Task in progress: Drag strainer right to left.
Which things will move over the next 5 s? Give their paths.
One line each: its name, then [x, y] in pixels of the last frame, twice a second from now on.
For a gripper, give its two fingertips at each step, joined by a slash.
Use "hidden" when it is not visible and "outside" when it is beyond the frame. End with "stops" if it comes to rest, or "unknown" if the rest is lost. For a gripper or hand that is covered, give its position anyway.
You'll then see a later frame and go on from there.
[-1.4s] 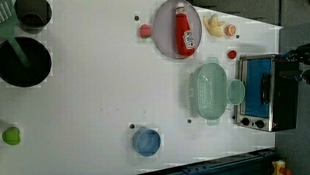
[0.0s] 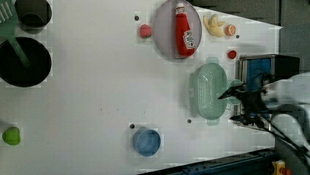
green oval strainer: [209, 91] [209, 91] [209, 91] [207, 97] [202, 91] [186, 92] [171, 93] [157, 94] [144, 96] [130, 98] [120, 99]
black robot gripper: [218, 98]/[230, 118] [206, 85]/[212, 106] [198, 79]/[199, 100] [192, 88]/[193, 108] [193, 81]/[191, 104] [172, 84]/[172, 109] [153, 85]/[155, 110] [136, 84]/[140, 107] [122, 85]/[125, 110] [107, 87]/[111, 113] [101, 90]/[105, 116]

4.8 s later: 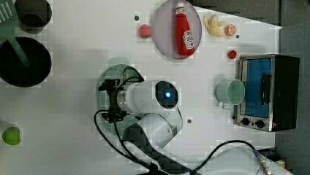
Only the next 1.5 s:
black robot gripper: [99, 88]/[102, 115] [104, 93]/[110, 117] [147, 68]/[157, 94] [279, 50]/[282, 77]

